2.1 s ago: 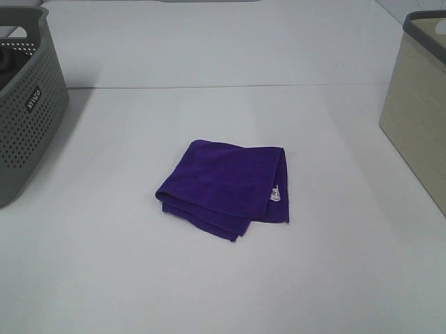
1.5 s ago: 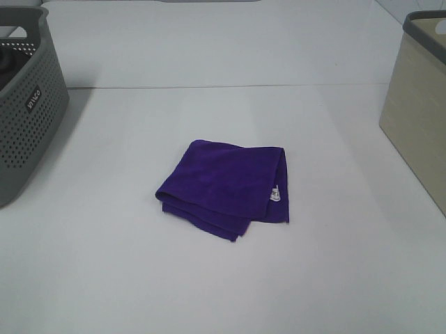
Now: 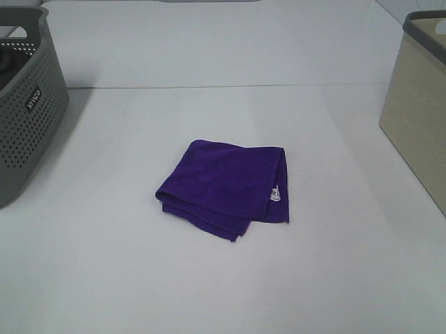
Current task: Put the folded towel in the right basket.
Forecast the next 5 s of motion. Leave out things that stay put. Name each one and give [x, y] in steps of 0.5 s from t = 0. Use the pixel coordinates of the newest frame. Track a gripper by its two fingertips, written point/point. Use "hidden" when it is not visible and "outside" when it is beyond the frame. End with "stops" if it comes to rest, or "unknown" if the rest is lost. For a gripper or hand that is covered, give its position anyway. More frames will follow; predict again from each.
folded purple towel: [226, 186] [226, 186] [226, 186] [226, 186] [226, 186] [226, 186] [226, 186] [226, 186] [220, 186] [180, 187] [188, 175]
black robot gripper: outside outside outside outside outside outside outside [257, 169]/[298, 186] [241, 169]/[278, 185] [208, 181]/[219, 183] [202, 184]/[213, 186]

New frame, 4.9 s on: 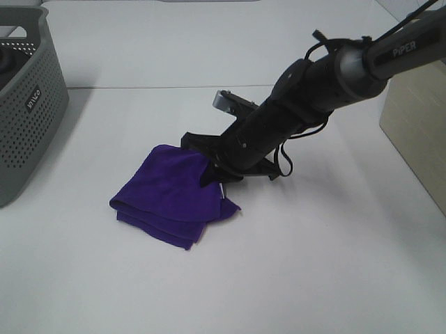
folded purple towel: [174, 194] [281, 48] hidden hidden hidden hidden hidden hidden hidden hidden hidden

